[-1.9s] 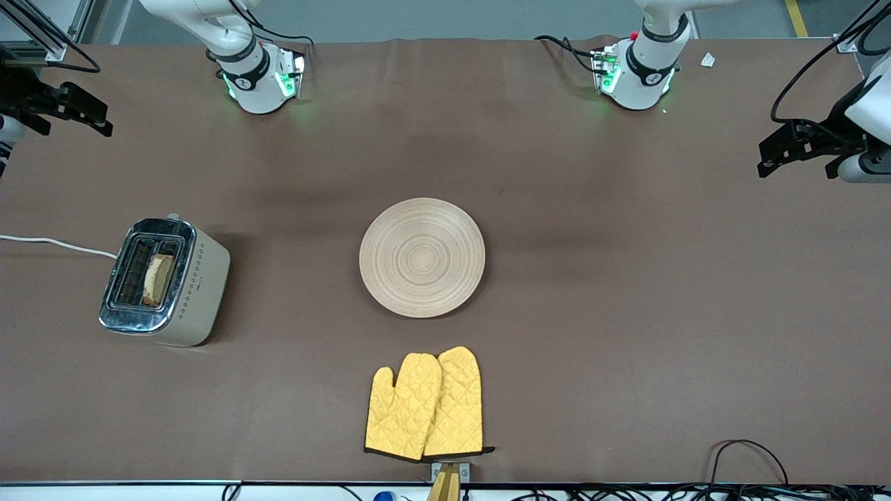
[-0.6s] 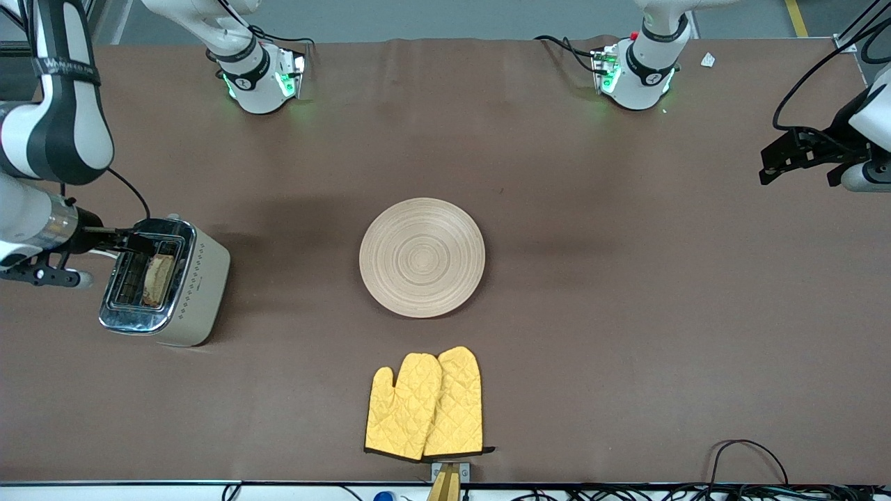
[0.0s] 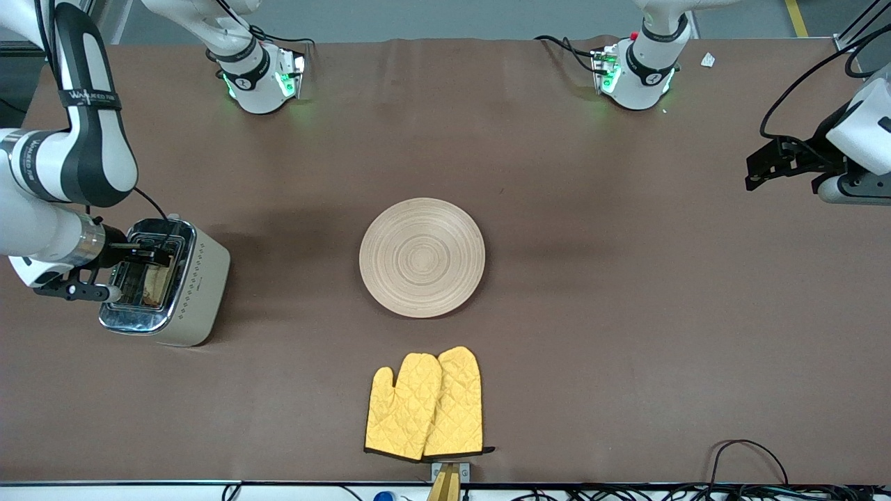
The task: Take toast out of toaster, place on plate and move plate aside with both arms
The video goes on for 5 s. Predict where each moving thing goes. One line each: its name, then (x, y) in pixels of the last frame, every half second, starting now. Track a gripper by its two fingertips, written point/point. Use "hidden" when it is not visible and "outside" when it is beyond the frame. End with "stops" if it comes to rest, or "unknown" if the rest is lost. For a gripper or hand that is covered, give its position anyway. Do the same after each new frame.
slice of toast: (161, 280) (161, 280) (228, 250) (353, 243) (422, 250) (423, 259) (405, 262) (394, 264) stops
robot's left gripper: (750, 186)/(810, 189) (747, 187)/(806, 190) (736, 186)/(793, 191) (718, 199)/(762, 202) (672, 230)/(701, 240) (633, 263)/(644, 279) (568, 268)/(568, 285) (524, 259)/(527, 272) (491, 257)/(498, 267) (479, 253)/(486, 260) (473, 249)/(479, 255)
robot's right gripper: (136, 259)/(165, 262) (154, 261)/(159, 262) (217, 224)/(223, 224) (364, 220)/(369, 221) (426, 222)/(431, 223) (410, 250)/(417, 250) (364, 253)/(397, 254) (297, 253)/(334, 254) (186, 223)/(231, 223) (72, 159)/(129, 160) (27, 130)/(90, 133)

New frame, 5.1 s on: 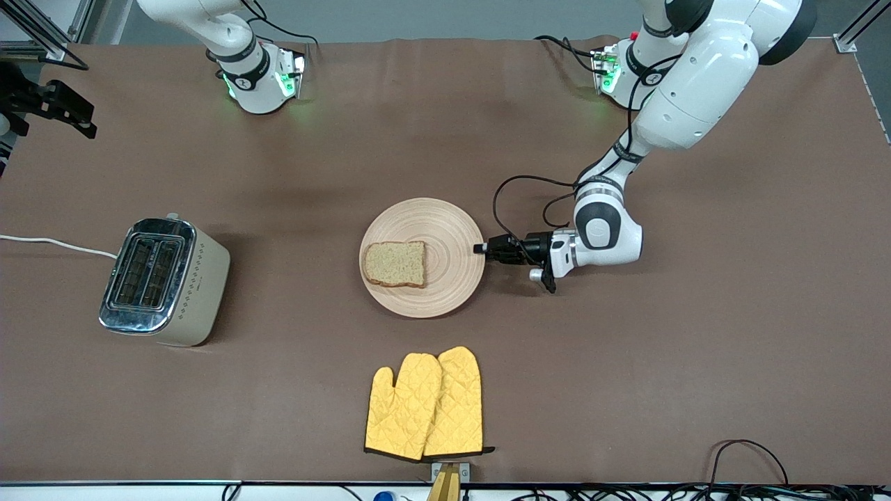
slice of toast: (394, 264) (398, 260) (414, 277) (470, 308) (569, 317) (630, 317) stops
round wooden plate: (422, 257) (422, 258) (438, 277) (498, 308) (597, 315) (656, 314) stops
robot's left gripper: (473, 249)/(479, 255) (476, 255)/(478, 256) (482, 271)/(483, 273) (561, 299)/(562, 299) (656, 300)/(656, 301) (721, 296)/(721, 297) (710, 297)/(709, 297) (711, 297)/(710, 298) (759, 300)/(761, 303) (780, 296)/(798, 293) (737, 276)/(776, 269)
robot's right gripper: (28, 130)/(91, 133) (29, 140)/(93, 142) (9, 164)/(72, 168) (10, 168)/(73, 169) (21, 164)/(84, 164) (39, 163)/(102, 161) stops

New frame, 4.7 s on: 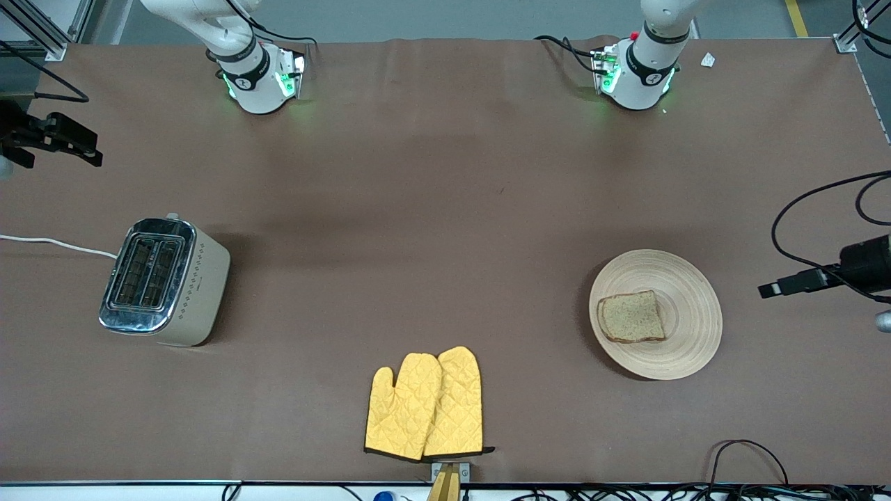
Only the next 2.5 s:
robot's left gripper: (760, 292)/(788, 286) (745, 256)/(793, 250) (761, 203)/(825, 198) (753, 160)/(814, 157) (740, 143)/(800, 142) (740, 157)/(800, 156)

